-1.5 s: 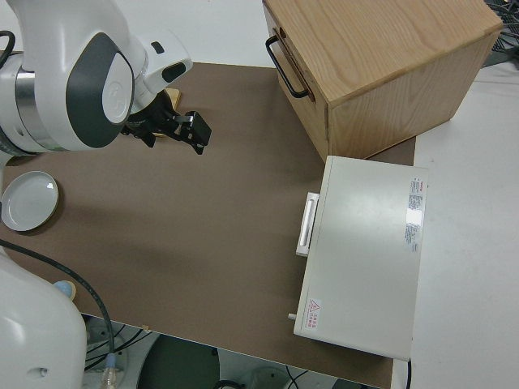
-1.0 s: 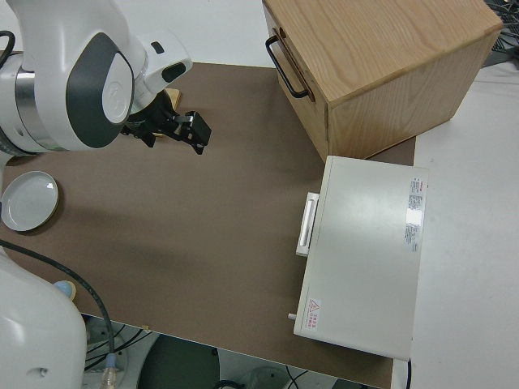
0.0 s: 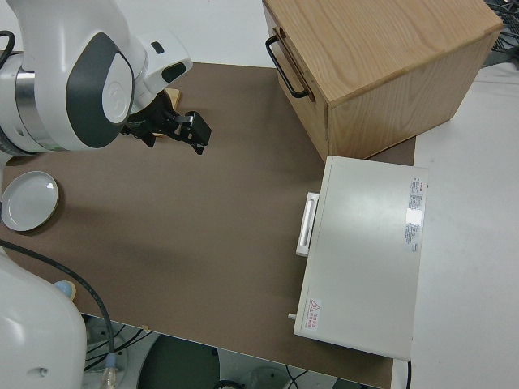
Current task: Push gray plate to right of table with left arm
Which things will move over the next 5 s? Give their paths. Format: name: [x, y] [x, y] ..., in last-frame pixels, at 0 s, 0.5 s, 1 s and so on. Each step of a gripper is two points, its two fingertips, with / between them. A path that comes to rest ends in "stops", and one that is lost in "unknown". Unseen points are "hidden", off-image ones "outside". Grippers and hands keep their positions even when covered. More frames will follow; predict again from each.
gray plate: [30, 201] [30, 201] [30, 201] [30, 201] [30, 201] [30, 201] [30, 201] [31, 202] [33, 202] [37, 204] [53, 209]
left gripper: outside outside outside outside [6, 198]/[0, 207] [6, 200]/[1, 207] [6, 203]/[2, 207] [7, 203]/[4, 207] [8, 204]/[5, 208] [12, 205]/[10, 209] [28, 211]/[25, 215]

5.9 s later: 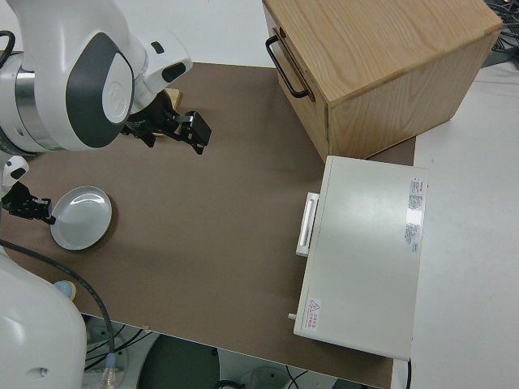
gray plate: [81, 218] [94, 221] [106, 223] [119, 224] [132, 225] [143, 225] [150, 226] [157, 226] stops
left gripper: [54, 220]/[52, 224] [66, 223]/[64, 227] [79, 227]/[76, 231] [91, 229]/[88, 233] [103, 229]/[101, 233] [115, 230]/[111, 235] [125, 232]/[116, 237] [135, 234]/[121, 240] [134, 224]/[115, 232] [122, 206]/[99, 215] outside

